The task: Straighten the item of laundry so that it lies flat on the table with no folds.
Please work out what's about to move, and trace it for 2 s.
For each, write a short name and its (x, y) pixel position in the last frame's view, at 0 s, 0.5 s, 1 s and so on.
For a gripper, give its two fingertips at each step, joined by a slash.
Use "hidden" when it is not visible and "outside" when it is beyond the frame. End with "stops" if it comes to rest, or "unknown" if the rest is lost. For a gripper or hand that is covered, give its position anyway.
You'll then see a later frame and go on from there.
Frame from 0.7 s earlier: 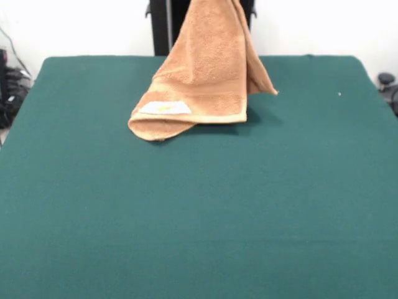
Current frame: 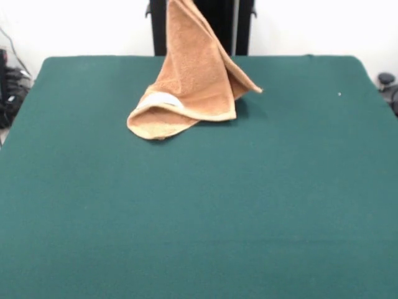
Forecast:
orange towel: (192, 78) (196, 76) (190, 72) (180, 81) (180, 88)
gripper: outside outside outside (151, 6)/(151, 6) (147, 41)/(147, 41)

